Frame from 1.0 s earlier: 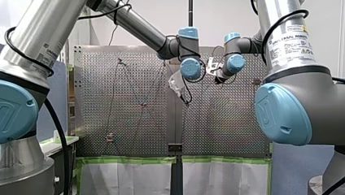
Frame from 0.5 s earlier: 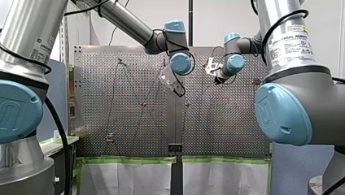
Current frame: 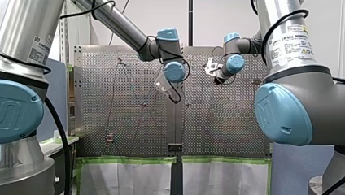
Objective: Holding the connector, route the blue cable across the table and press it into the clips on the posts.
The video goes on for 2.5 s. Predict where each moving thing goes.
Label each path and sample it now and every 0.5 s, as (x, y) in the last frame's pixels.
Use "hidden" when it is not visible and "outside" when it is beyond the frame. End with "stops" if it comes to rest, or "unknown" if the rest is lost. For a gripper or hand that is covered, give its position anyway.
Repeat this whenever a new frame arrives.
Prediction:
robot's left gripper: (179, 68) (175, 75) (171, 83) stops

